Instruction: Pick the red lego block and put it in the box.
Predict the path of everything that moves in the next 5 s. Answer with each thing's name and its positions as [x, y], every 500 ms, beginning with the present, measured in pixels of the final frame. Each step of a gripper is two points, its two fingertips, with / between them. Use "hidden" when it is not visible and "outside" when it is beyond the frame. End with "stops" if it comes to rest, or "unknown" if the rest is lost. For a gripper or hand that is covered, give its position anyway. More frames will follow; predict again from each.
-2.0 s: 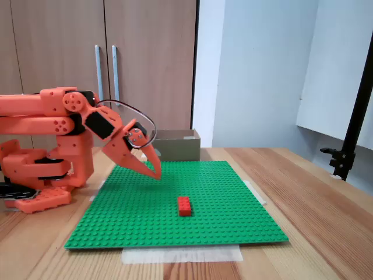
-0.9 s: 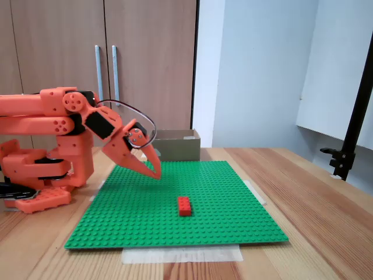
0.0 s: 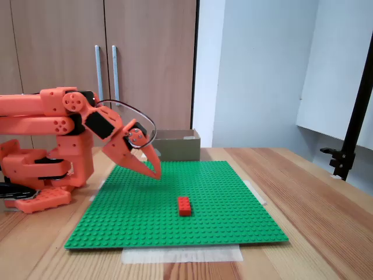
gripper: [152, 193]/[152, 193] [152, 193]/[152, 193] [152, 193]/[152, 193] [152, 193]/[152, 193] [152, 191]/[152, 191] [159, 173]/[159, 173] [165, 161]/[165, 161] [178, 156]/[178, 156] [188, 159]/[188, 158] [184, 179]/[189, 177] [182, 190]/[199, 186]

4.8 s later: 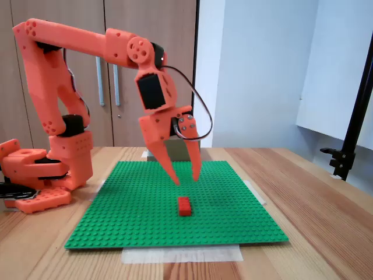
red lego block: [184, 206] [184, 206] [184, 206] [184, 206] [184, 206] [185, 206] [185, 206] [189, 195] [195, 169] [195, 147] [190, 131]
gripper: [184, 187]/[197, 184] [181, 195]/[202, 192] [177, 204]/[197, 203] [181, 208]/[203, 207] [183, 209]/[204, 207] [182, 210]/[195, 208] [183, 209]/[192, 208] [189, 202]/[197, 201] [192, 175]/[200, 173] [196, 149]/[203, 146] [192, 132]/[198, 130]

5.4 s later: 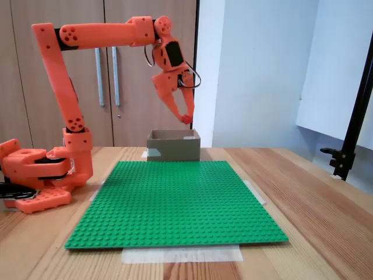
red lego block: [186, 119] [175, 112] [170, 109] [172, 114] [172, 119] [173, 120] hidden hidden hidden hidden hidden
gripper: [186, 122]/[191, 120] [173, 116]/[177, 113] [167, 115]/[171, 112] [171, 115]/[175, 113] [170, 122]/[174, 120] [170, 122]/[174, 120] [171, 124]/[177, 121] [168, 123]/[175, 119] [175, 116]/[181, 111] [185, 110]/[188, 106] [186, 118]/[187, 117]

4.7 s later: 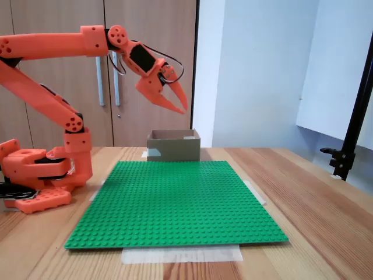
gripper: [186, 113]/[189, 110] [184, 125]/[184, 125] [176, 146]/[176, 146] [169, 161]/[169, 161] [163, 175]/[163, 175] [162, 178]/[162, 178] [157, 186]/[157, 186] [156, 189]/[156, 189] stops

